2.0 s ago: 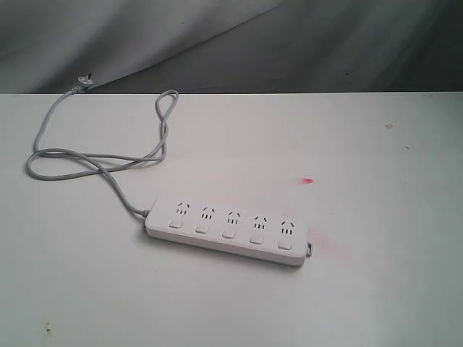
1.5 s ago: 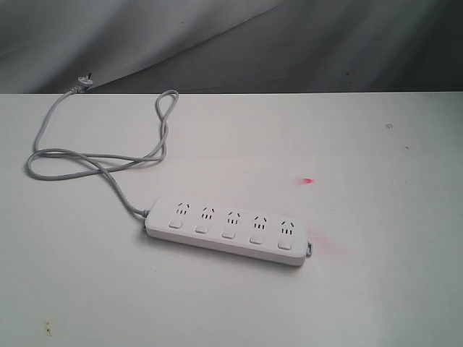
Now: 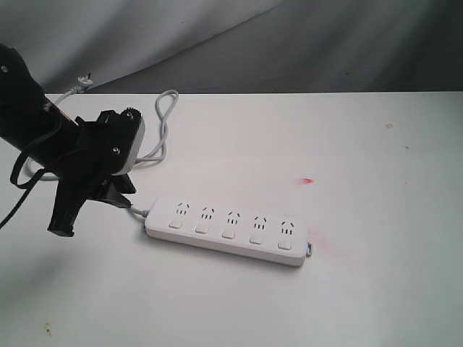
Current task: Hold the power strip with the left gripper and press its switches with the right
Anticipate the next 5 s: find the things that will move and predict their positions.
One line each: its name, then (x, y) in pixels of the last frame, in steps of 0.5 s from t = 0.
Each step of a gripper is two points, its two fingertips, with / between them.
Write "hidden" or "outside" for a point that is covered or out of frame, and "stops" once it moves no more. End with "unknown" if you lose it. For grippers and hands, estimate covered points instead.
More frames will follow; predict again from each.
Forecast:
white power strip: (227, 232) (227, 232) (227, 232) (227, 232) (227, 232) (229, 231) (228, 231) (230, 231) (233, 233) (235, 233) (237, 234)
robot's left gripper: (132, 193)/(127, 207) (162, 168)/(149, 222) (163, 172)/(150, 225) (165, 190)/(154, 240) (164, 183)/(156, 232) (168, 188)/(161, 235) (164, 194)/(157, 239) (163, 199)/(157, 244) (164, 208)/(158, 253) (165, 210)/(161, 251) (166, 210)/(162, 250)

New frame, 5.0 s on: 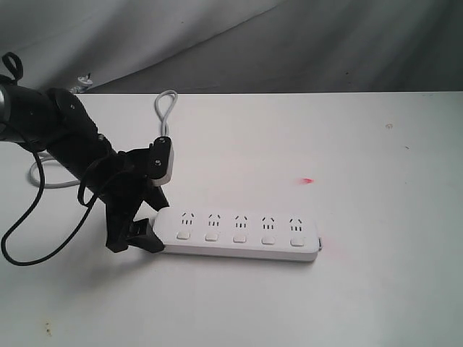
robot's right gripper: outside outside outside outside outside outside (421, 171)/(421, 171) (269, 136)/(269, 136) (198, 190)/(198, 190) (183, 213)/(197, 183) (186, 223)/(200, 187)

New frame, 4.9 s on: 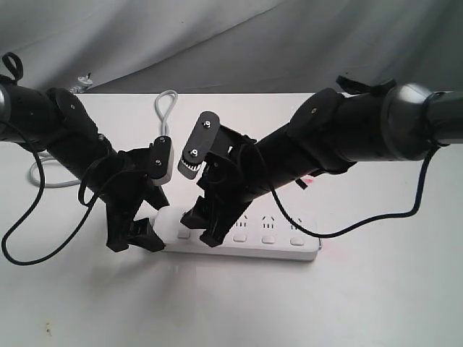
robot's right gripper: (184, 221)/(199, 186) (178, 220)/(190, 182) (167, 222)/(179, 185) (171, 224)/(182, 186) (174, 224)/(184, 187) (175, 225)/(185, 188) (177, 230)/(184, 193) (183, 239)/(186, 200) (183, 241)/(187, 202) (182, 245)/(187, 206) (182, 222)/(186, 182)

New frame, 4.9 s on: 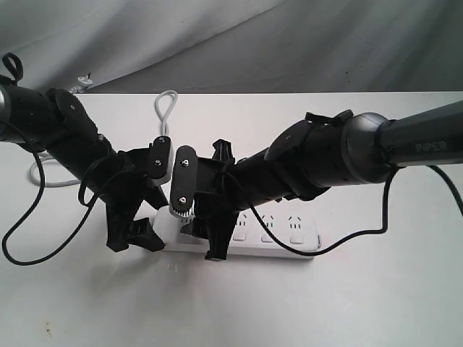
robot's right gripper: (183, 229)/(187, 189) (195, 226)/(199, 185) (204, 230)/(208, 189) (205, 228)/(210, 188) (206, 231)/(210, 192) (208, 239)/(214, 200) (207, 223)/(213, 183) (227, 209)/(234, 167) (230, 230)/(236, 190) (234, 234)/(240, 194) (236, 235)/(242, 197)

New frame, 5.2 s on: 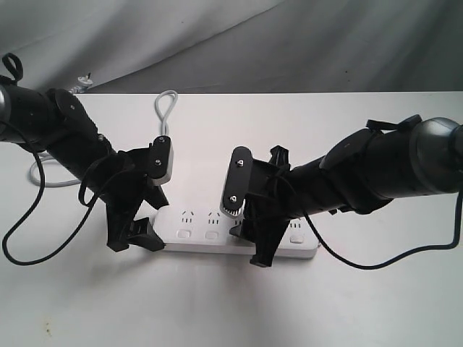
robot's right gripper: (235, 236)/(242, 197) (235, 238)/(242, 200) (234, 210)/(242, 170) (254, 216)/(263, 176) (258, 233)/(266, 194) (265, 232)/(273, 194) (262, 239)/(271, 201) (262, 240)/(273, 203) (265, 243)/(273, 205) (273, 244)/(281, 207) (284, 219)/(293, 180)

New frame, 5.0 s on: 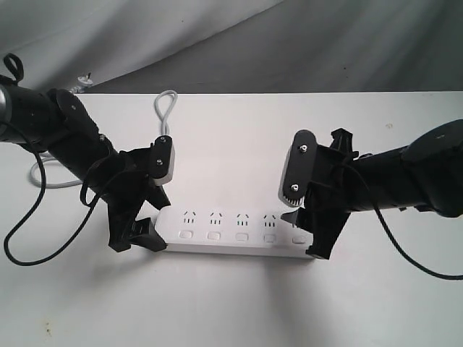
robot's right gripper: (286, 218)/(295, 179) (287, 221)/(297, 182) (289, 224)/(300, 186) (296, 235)/(306, 197) (296, 242)/(305, 204) (290, 228)/(301, 191) (293, 232)/(304, 195) (297, 239)/(309, 204) (298, 208)/(313, 170) (378, 173)/(381, 168) (391, 169)/(391, 169)

